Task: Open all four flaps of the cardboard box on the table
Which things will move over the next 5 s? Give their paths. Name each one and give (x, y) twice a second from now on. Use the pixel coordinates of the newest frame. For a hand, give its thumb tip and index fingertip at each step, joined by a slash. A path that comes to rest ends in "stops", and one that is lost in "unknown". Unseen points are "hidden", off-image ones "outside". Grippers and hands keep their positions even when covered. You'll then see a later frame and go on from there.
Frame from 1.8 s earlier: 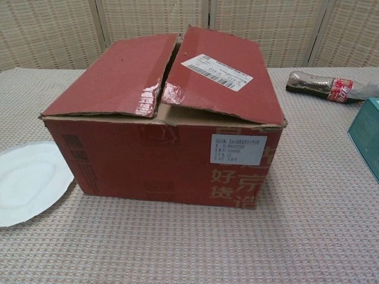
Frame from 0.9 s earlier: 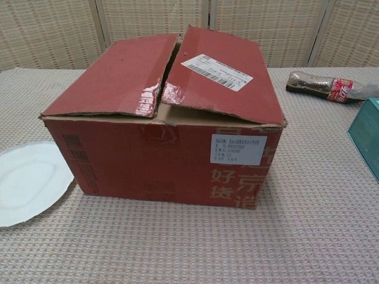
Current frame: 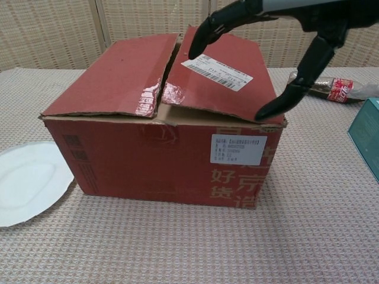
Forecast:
red cardboard box: (165, 118) (165, 118) (165, 118) (166, 118) (167, 117) (172, 116) (176, 117) (174, 120) (174, 120) (168, 121) (161, 119)
left robot hand: outside outside outside outside outside outside outside (100, 79)/(153, 30) (138, 107)/(185, 71) (135, 119)/(170, 91) (114, 86)/(142, 61)
right robot hand: (256, 118)/(191, 57) (195, 123)/(143, 76) (183, 127)/(148, 94) (197, 117)/(170, 84) (253, 68)/(224, 34) outside outside outside outside outside outside

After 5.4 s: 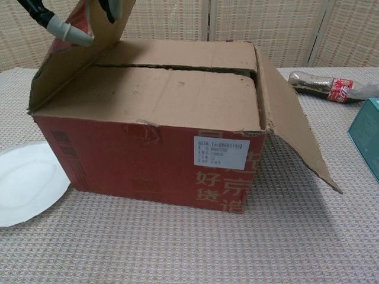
left robot hand: (92, 42)/(117, 18) (40, 12)/(60, 2) (14, 15)/(32, 1) (16, 40)/(39, 14) (23, 61)/(51, 32) (24, 65)/(52, 35) (25, 66)/(53, 37) (20, 66)/(48, 37) (15, 66)/(43, 38) (14, 67)/(41, 39) (14, 68)/(40, 40)
right robot hand: outside outside (378, 62)/(350, 10) (329, 63)/(299, 10) (255, 66)/(225, 13) (229, 69)/(204, 18) (220, 63)/(197, 10) outside outside outside (257, 52)/(232, 13)

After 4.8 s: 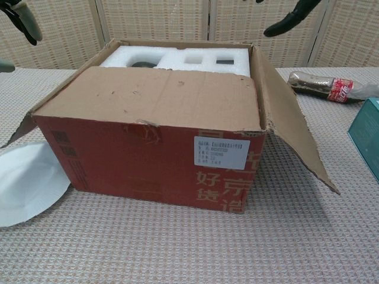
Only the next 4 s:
red cardboard box: (159, 122) (159, 122) (159, 122) (159, 122) (158, 114) (155, 109) (155, 138) (154, 149) (154, 150)
left robot hand: (14, 68)/(40, 40) (14, 68)/(40, 40) (11, 72)/(37, 43) (11, 71)/(37, 42) (3, 58)/(26, 29) outside outside outside outside
right robot hand: (265, 34)/(243, 0) (245, 80)/(215, 31) (228, 92)/(201, 50) (228, 78)/(201, 38) (231, 31)/(210, 13) (230, 16)/(208, 3) (216, 28)/(203, 5) (331, 72)/(260, 17) outside

